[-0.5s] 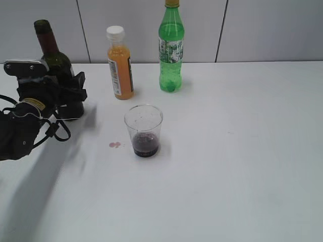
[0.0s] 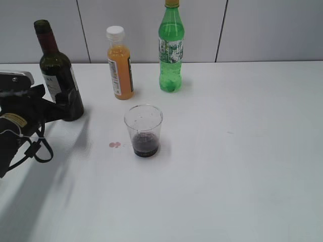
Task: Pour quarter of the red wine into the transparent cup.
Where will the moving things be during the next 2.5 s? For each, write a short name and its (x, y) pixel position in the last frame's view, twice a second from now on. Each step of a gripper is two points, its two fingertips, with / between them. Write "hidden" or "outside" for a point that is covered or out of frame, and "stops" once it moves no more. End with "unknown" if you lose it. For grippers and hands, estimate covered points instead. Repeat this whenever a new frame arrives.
robot's left gripper: (42, 87)/(71, 89) (14, 80)/(47, 83) outside/(28, 92) outside outside outside

